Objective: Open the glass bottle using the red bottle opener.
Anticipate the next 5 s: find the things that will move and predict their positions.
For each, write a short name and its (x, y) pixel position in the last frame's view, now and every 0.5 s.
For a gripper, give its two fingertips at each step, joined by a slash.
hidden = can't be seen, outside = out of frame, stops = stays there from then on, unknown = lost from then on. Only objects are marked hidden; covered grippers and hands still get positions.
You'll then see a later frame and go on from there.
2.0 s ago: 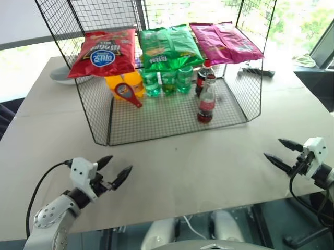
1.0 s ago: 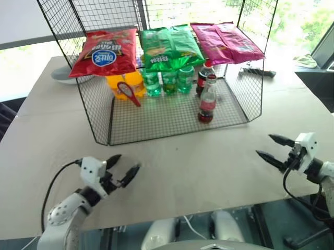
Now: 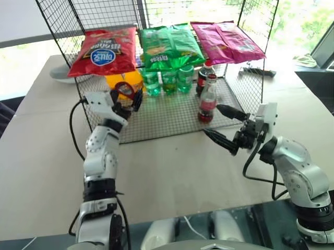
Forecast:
red bottle opener: (127, 94) (126, 92) (126, 93) (140, 99) (176, 120) (186, 126) (190, 126) (211, 131) (235, 115) (254, 93) (263, 85)
left gripper: (116, 90)/(141, 88) (120, 91)/(136, 87) (127, 88)/(131, 86) (142, 92)/(145, 91) (181, 114)/(185, 114) (192, 121)/(196, 121) (196, 121)/(200, 122) (187, 109)/(195, 115) (190, 100)/(201, 108) (203, 96)/(216, 107) (211, 94)/(225, 107)
right gripper: (216, 106)/(202, 129) (216, 104)/(201, 128) (213, 106)/(200, 130) (213, 106)/(199, 130) (194, 134)/(185, 154) (185, 142)/(182, 149) (189, 142)/(186, 146) (209, 146)/(207, 149) (229, 126)/(226, 129) (246, 104)/(242, 106) (253, 94)/(249, 97)

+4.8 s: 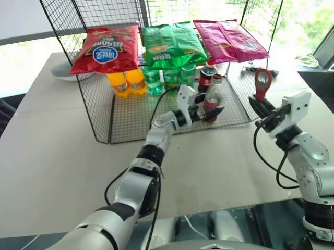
red bottle opener: (262, 85) (263, 84) (261, 83) (255, 82) (247, 82) (242, 80) (240, 79) (238, 79) (236, 80) (234, 81) (233, 81)
glass cola bottle: (212, 100) (212, 100) (208, 103) (198, 114) (187, 130) (183, 135) stops
metal bottle cap: (217, 77) (217, 78) (211, 80) (201, 92) (189, 110) (183, 116) stops
left gripper: (210, 94)/(225, 107) (211, 95)/(225, 107) (206, 99)/(220, 109) (197, 106)/(212, 119) (186, 116)/(202, 134) (184, 113)/(199, 133) (185, 110)/(201, 132) (184, 116)/(200, 133) (184, 116)/(199, 132) (185, 112)/(199, 132) (186, 110)/(200, 132)
right gripper: (253, 95)/(248, 97) (253, 94)/(249, 96) (251, 93)/(247, 95) (246, 92)/(242, 94) (238, 91)/(235, 94) (234, 90)/(230, 93) (233, 89)/(228, 92) (231, 89)/(227, 92) (230, 90)/(225, 93) (228, 91)/(224, 94) (227, 91)/(223, 93)

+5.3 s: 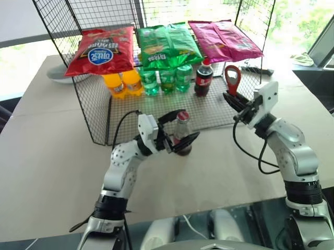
red bottle opener: (233, 80) (230, 82) (212, 93) (189, 114) (188, 116) (187, 115) (187, 114) (187, 113) (186, 111) (186, 107) (188, 103)
left gripper: (186, 110)/(200, 132) (183, 116)/(197, 128) stops
right gripper: (226, 90)/(223, 93) (224, 91)/(220, 94) (210, 99)/(207, 103) (193, 110)/(191, 115) (194, 107)/(192, 111) (194, 105)/(192, 108) (194, 102)/(192, 105) (194, 98)/(192, 102) (193, 93)/(191, 97) (194, 89)/(191, 93) (195, 86)/(193, 90)

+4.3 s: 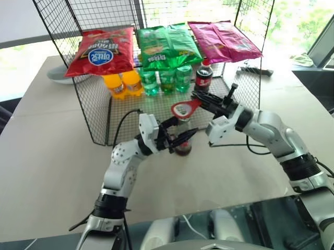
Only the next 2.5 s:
red bottle opener: (185, 109) (187, 105) (189, 101) (196, 104) (208, 123) (219, 143)
left gripper: (183, 116)/(199, 128) (183, 116)/(199, 132) (182, 116)/(199, 136) (172, 126)/(189, 146) (154, 144)/(172, 162) (137, 162)/(155, 178)
right gripper: (193, 91)/(191, 95) (194, 88)/(192, 92) (196, 85)/(193, 88) (204, 90)/(200, 96) (216, 114)/(207, 124) (229, 137)/(214, 153)

